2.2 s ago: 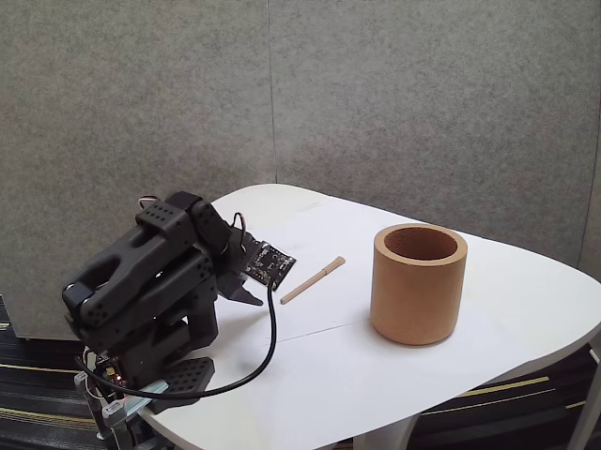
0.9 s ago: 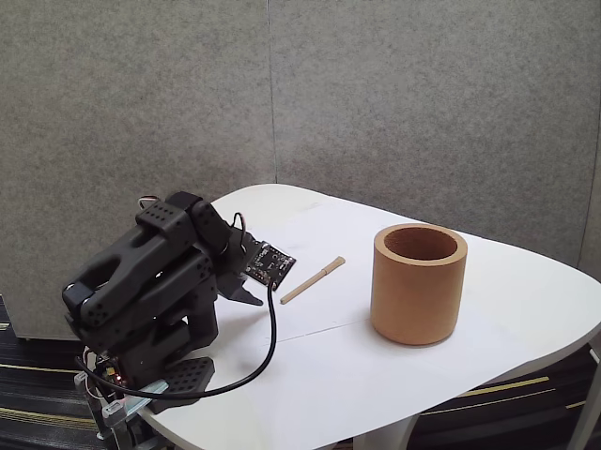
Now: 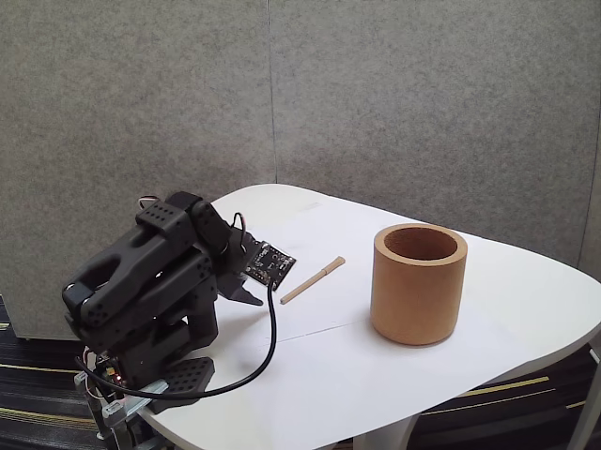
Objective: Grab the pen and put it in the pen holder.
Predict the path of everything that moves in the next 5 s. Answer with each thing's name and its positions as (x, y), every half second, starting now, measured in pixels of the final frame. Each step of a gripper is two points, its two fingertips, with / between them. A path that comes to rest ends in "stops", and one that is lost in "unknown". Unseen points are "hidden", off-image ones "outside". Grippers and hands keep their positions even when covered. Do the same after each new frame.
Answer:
tan wooden pen: (313, 280) (313, 280) (313, 280) (313, 280) (313, 280) (313, 280) (313, 280) (313, 280) (311, 280) (309, 279) (323, 217)
gripper: (248, 324)/(252, 314) (255, 304)/(259, 293) (286, 246)/(289, 236) (308, 230)/(313, 221) (315, 232)/(322, 224) (307, 274)/(317, 270) (313, 282)/(323, 278) (313, 288)/(323, 284) (315, 288)/(315, 288) (315, 288)/(315, 288) (328, 248)/(328, 248)

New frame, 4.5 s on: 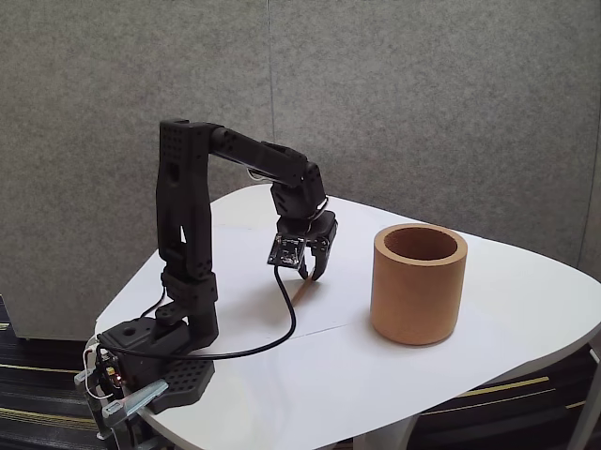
tan wooden pen: (309, 279) (323, 217) (337, 155) (367, 92) (392, 101) (420, 155) (428, 183) (417, 233) (423, 245) (436, 263) (436, 263)
gripper: (315, 288)/(315, 288) (328, 248)/(328, 248) (334, 158)/(334, 158) (360, 101)/(360, 101) (399, 89)/(399, 89) (418, 176)/(418, 176) (437, 168)/(437, 168) (418, 231)/(418, 231) (418, 234)/(415, 230) (419, 234)/(410, 224) (423, 123)/(410, 116)

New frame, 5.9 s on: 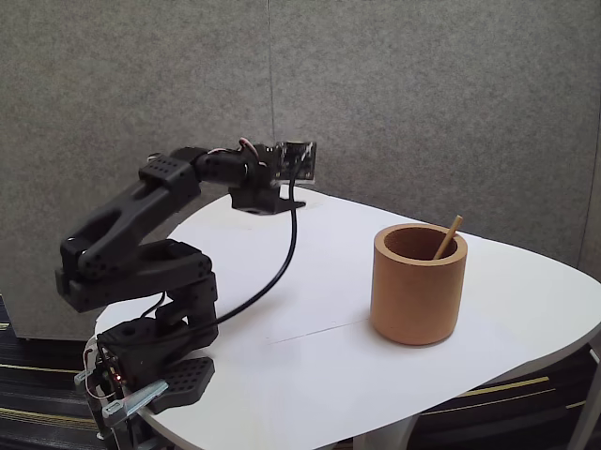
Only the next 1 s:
gripper: (311, 190)/(306, 172) (273, 295)/(279, 277) (261, 317)/(269, 300)

